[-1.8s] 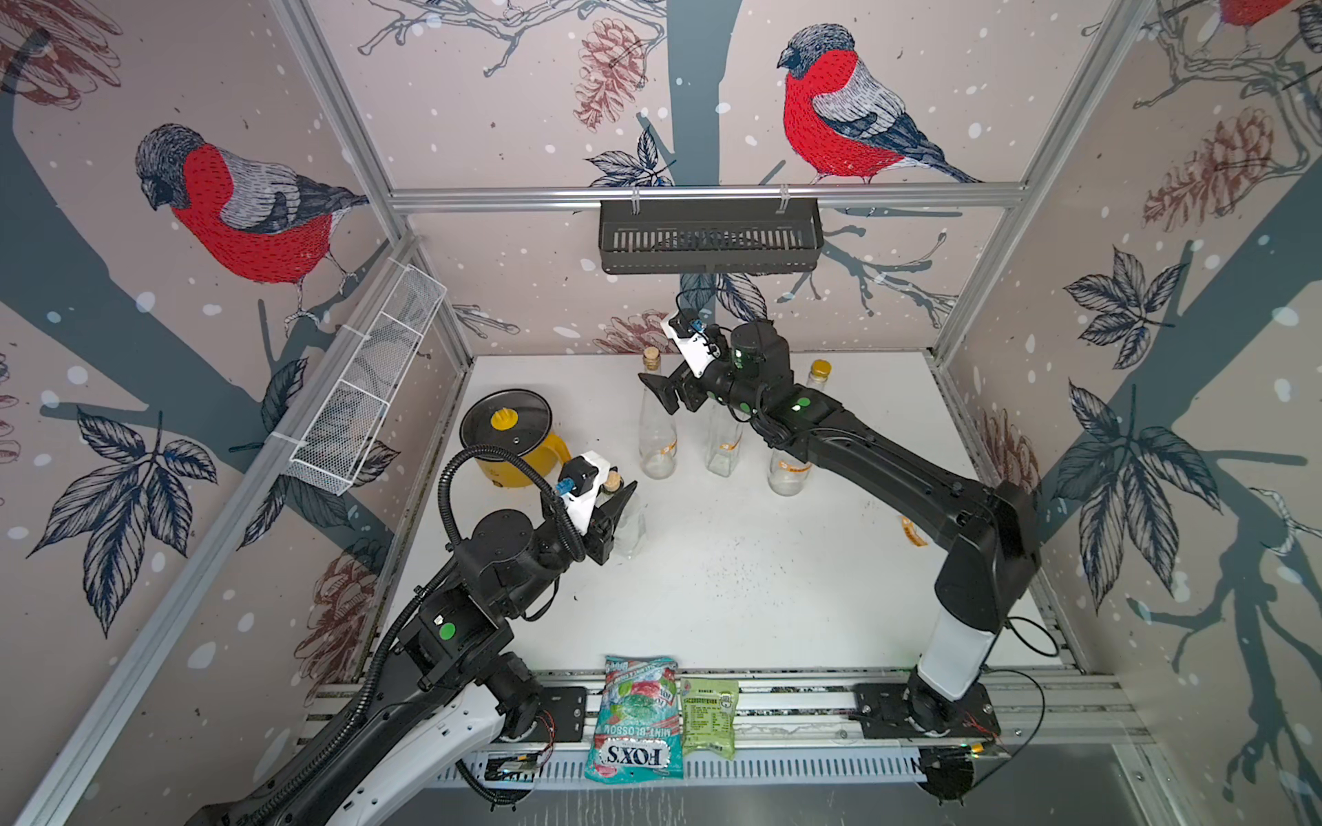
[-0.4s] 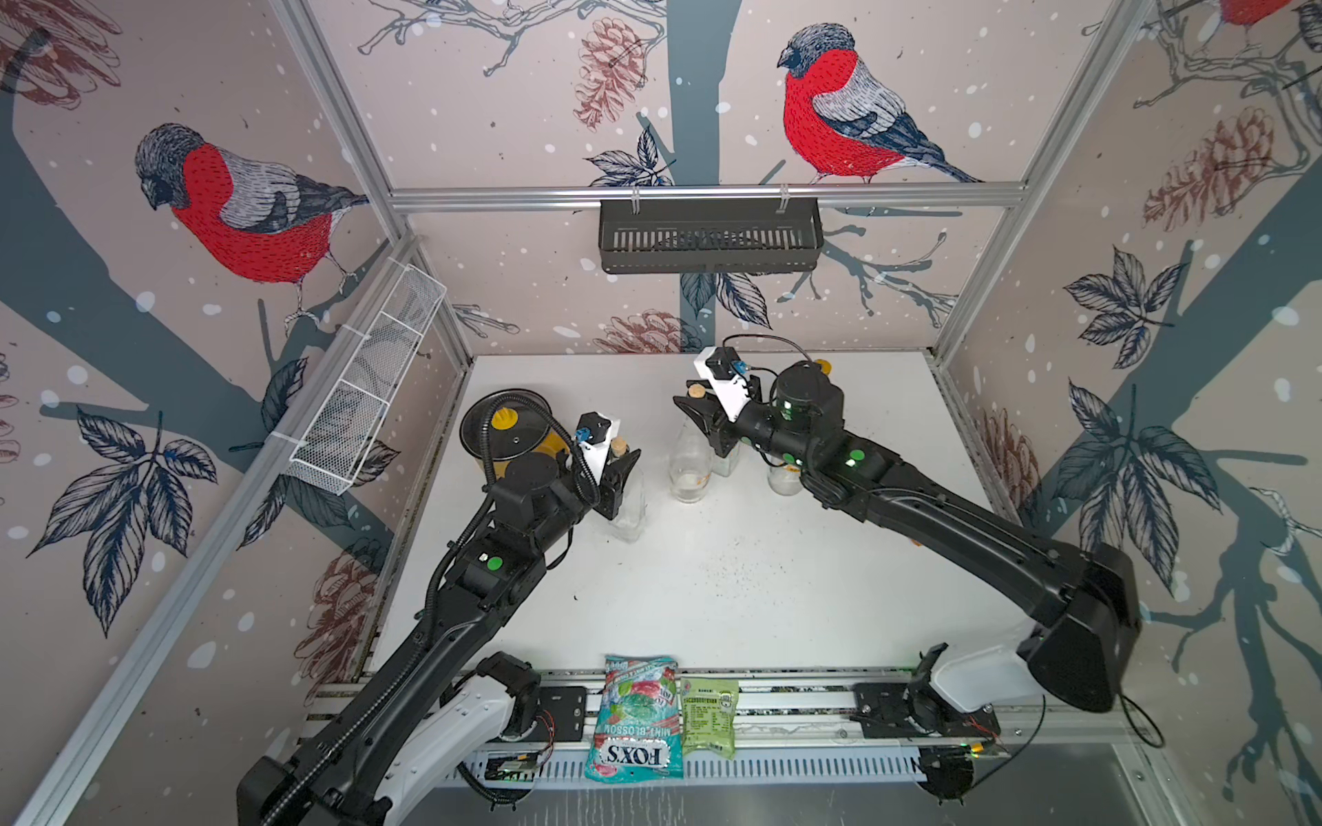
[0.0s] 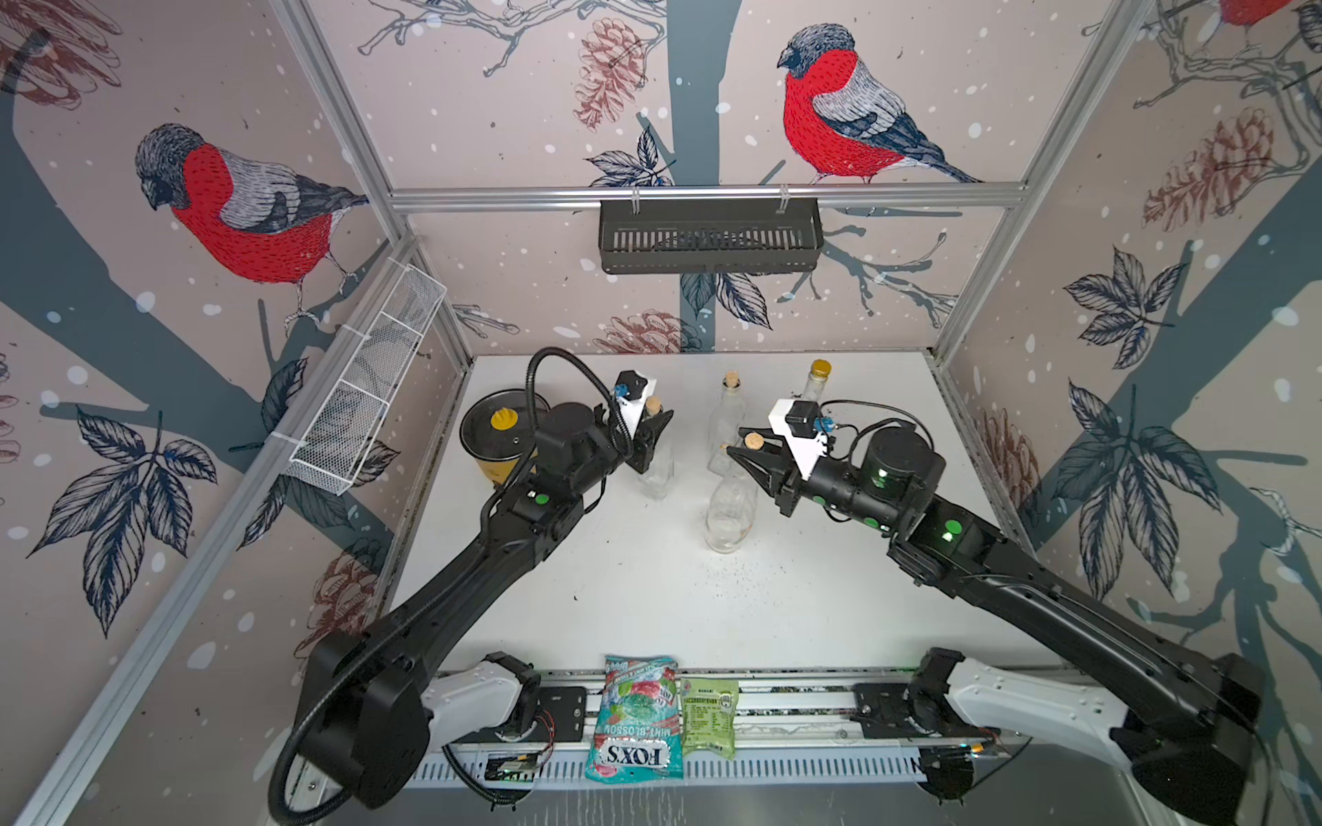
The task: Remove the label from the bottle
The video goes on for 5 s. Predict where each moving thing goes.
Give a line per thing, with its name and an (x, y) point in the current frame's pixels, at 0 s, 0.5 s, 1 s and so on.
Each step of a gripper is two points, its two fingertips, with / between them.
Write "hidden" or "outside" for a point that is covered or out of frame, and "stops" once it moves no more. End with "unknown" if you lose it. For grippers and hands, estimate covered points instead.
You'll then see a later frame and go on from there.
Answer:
clear corked bottle with orange label: (733, 504) (752, 543) (752, 549) (750, 548) (731, 546) (719, 549) (719, 549) (719, 549) (714, 547) (686, 530) (683, 523)
clear corked bottle: (655, 456) (667, 425) stops
orange label strip: (731, 520) (746, 558) (746, 564) (744, 564) (727, 564) (719, 566) (719, 566) (719, 566) (714, 565) (686, 549) (683, 540)
robot's left gripper: (656, 402)/(671, 412) (676, 370)/(689, 379) (680, 372)/(692, 380) (669, 362)/(703, 385) (632, 369)/(678, 396) (638, 435)/(679, 473) (686, 479)/(713, 526) (719, 475)/(738, 518) (741, 481)/(748, 497) (707, 475)/(716, 492) (711, 463)/(718, 480)
robot's right gripper: (728, 447)/(738, 432) (749, 490)/(757, 473) (749, 500)/(757, 483) (748, 490)/(756, 475) (728, 481)/(736, 467) (697, 501)/(714, 469) (726, 495)/(760, 437) (776, 472)/(825, 444) (773, 504)/(820, 483) (755, 546)/(790, 510) (715, 570)/(742, 525)

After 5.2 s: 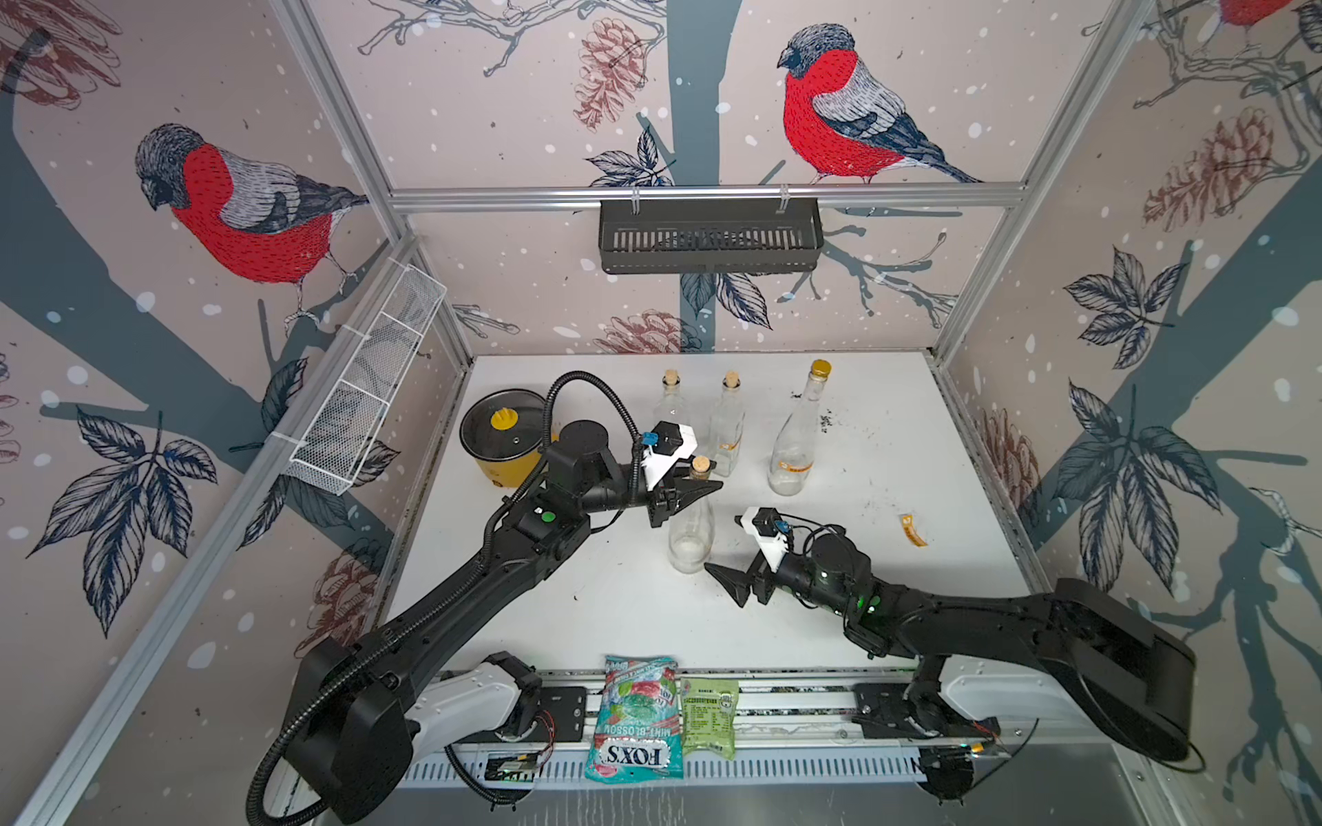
robot's right gripper: (705, 565)/(734, 521) (704, 551)/(735, 515) (715, 542)/(746, 512) (717, 557)/(746, 526) (703, 549)/(731, 523) (708, 546)/(728, 530) (710, 546)/(722, 536) (708, 545)/(716, 538) (710, 538)/(711, 537) (718, 536)/(719, 535) (726, 539)/(727, 538)

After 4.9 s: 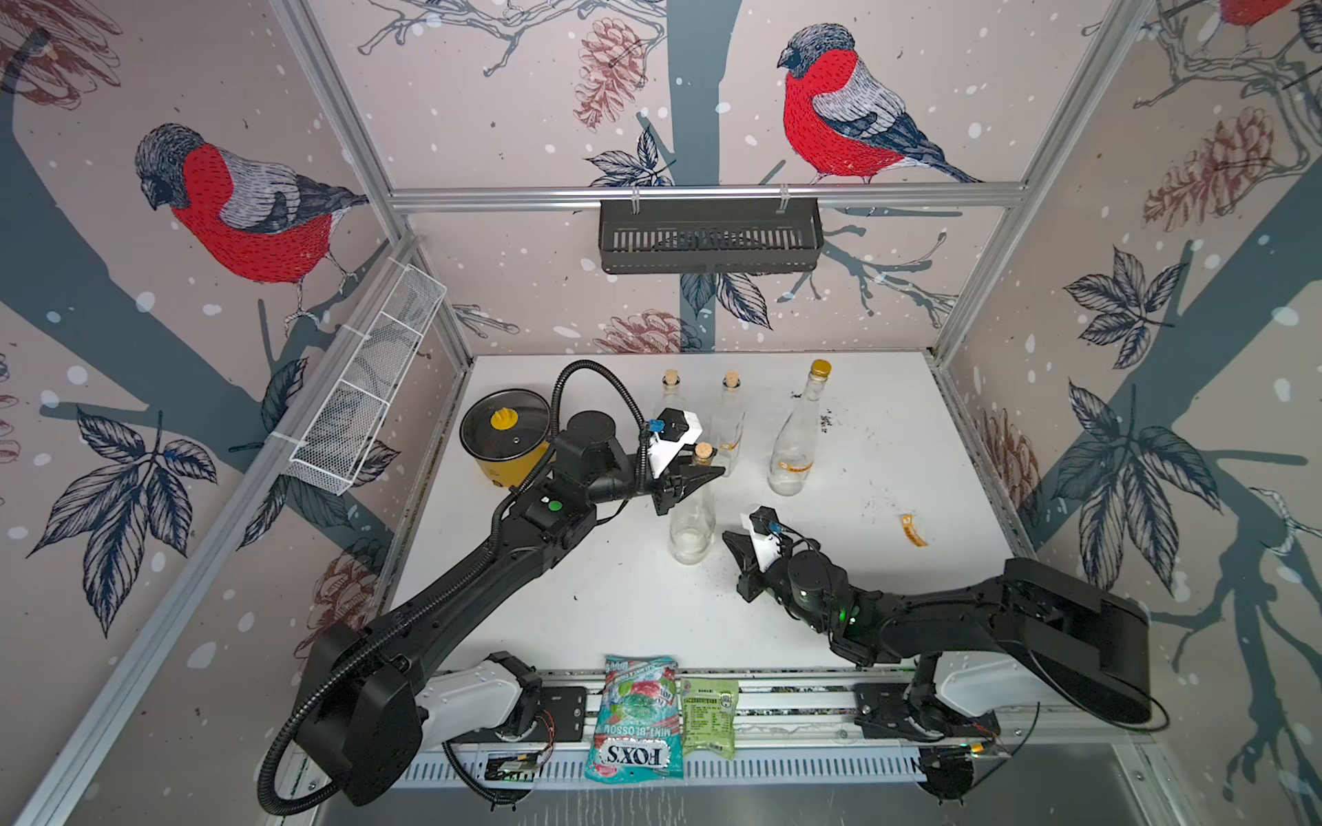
robot's right gripper: (723, 535)/(724, 534) (710, 552)/(727, 536) (706, 542)/(719, 531) (708, 540)/(713, 535) (715, 537)/(716, 536) (720, 530)/(721, 529) (721, 533)/(722, 532) (720, 536)/(721, 534) (713, 543)/(714, 542) (698, 552)/(699, 551) (682, 560)/(683, 559)

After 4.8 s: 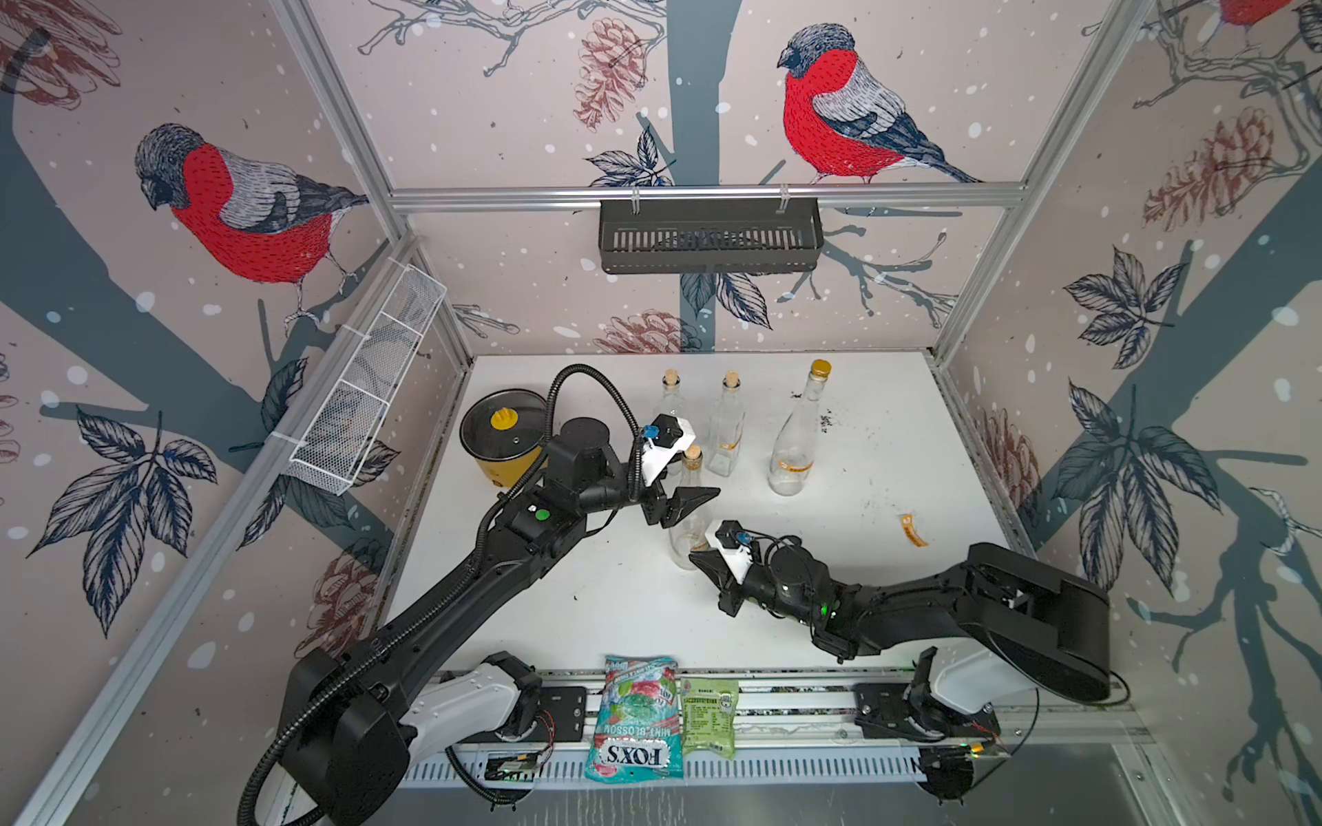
orange label strip: (696, 545) (696, 548) (699, 549) (703, 549) (706, 549) (708, 548) (710, 547) (715, 547) (717, 543) stops
robot's right gripper: (689, 557)/(690, 556) (682, 561)/(683, 560) (694, 561)/(695, 560) (708, 560)/(709, 559) (713, 559)/(714, 558) (719, 555)/(720, 554) (726, 551)/(726, 550) (732, 550)/(733, 549) stops

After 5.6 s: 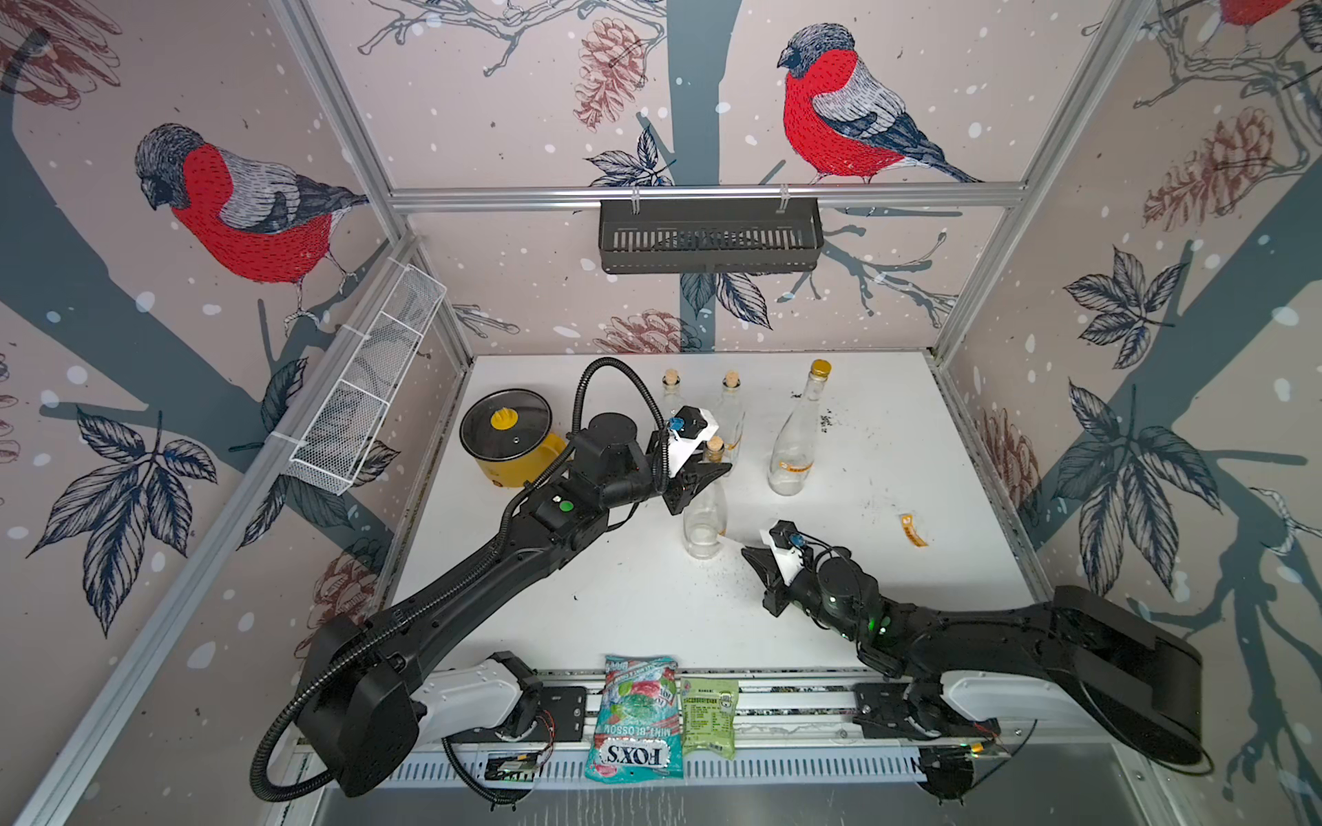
orange label strip: (725, 539) (728, 536) (733, 533) (735, 533) (737, 533) (738, 532) (740, 530) (740, 529) (740, 528) (743, 525) (759, 514)
robot's right gripper: (742, 550)/(743, 549) (746, 547)/(747, 546) (749, 544)/(750, 543) (751, 543)/(752, 542) (752, 543)/(753, 542) (753, 544)/(754, 543) (755, 542)/(756, 541) (757, 540)/(758, 540) (757, 539)/(758, 538) (759, 537)/(760, 537) (768, 527)/(769, 527)

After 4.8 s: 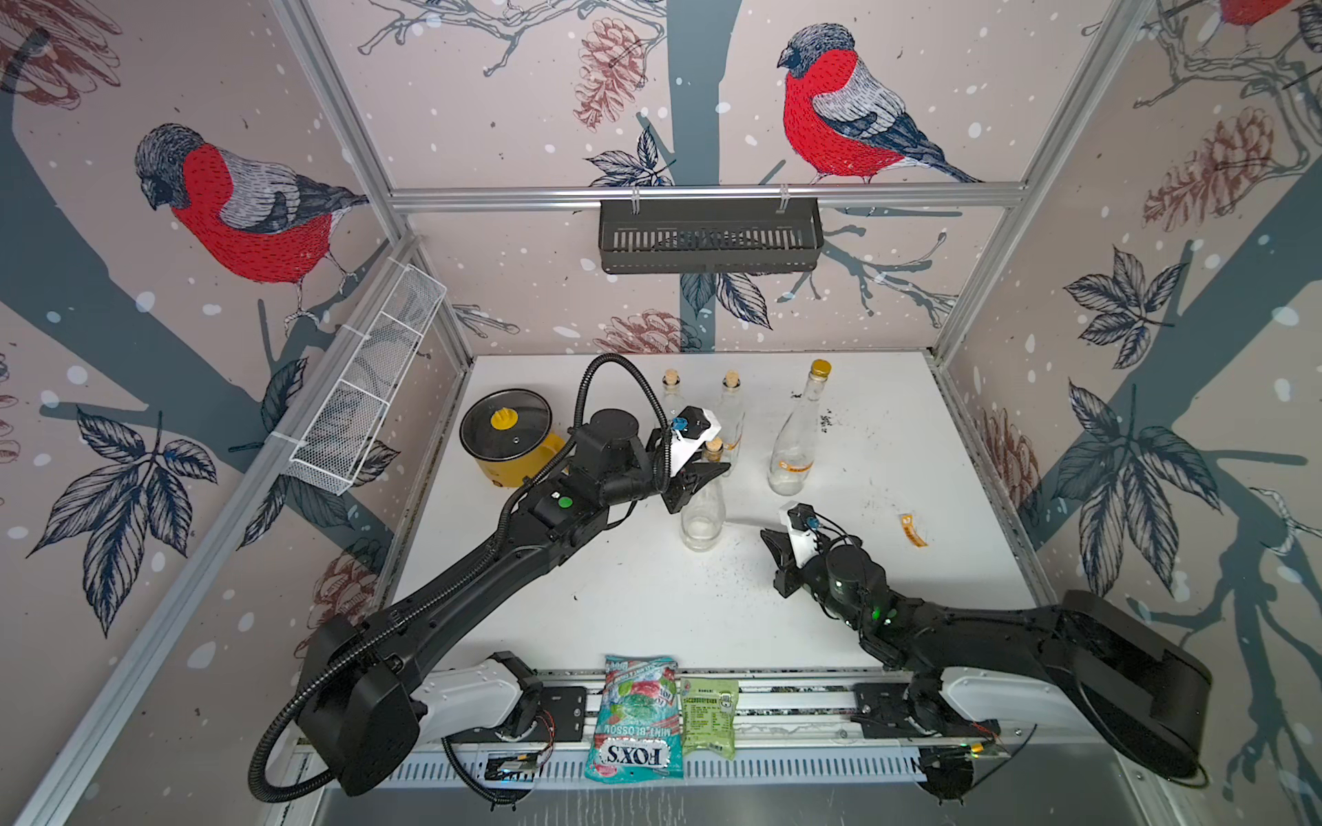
clear corked bottle with orange label: (702, 504) (702, 504) (700, 517) (692, 523) (688, 525) (686, 521) (688, 520) (690, 520) (690, 520) (690, 520) (665, 494)
orange label strip: (746, 522) (779, 502) (854, 495) (891, 554) (925, 581) (920, 566) (909, 558) stops
robot's left gripper: (717, 450)/(726, 465) (717, 451)/(726, 467) (711, 459)/(721, 474) (699, 463)/(710, 477) (695, 465)/(706, 480) (691, 464)/(703, 478) (690, 458)/(701, 472) (692, 458)/(703, 472) (693, 458)/(704, 472) (692, 457)/(703, 471) (666, 436)/(680, 448)
robot's right gripper: (762, 532)/(763, 531) (777, 518)/(779, 517) (868, 497)/(869, 498) (894, 558)/(895, 560) (930, 577)/(931, 578) (917, 562)/(918, 563) (901, 556)/(902, 557) (900, 554)/(902, 556) (888, 542)/(903, 557) (873, 507)/(910, 533) (829, 485)/(876, 498)

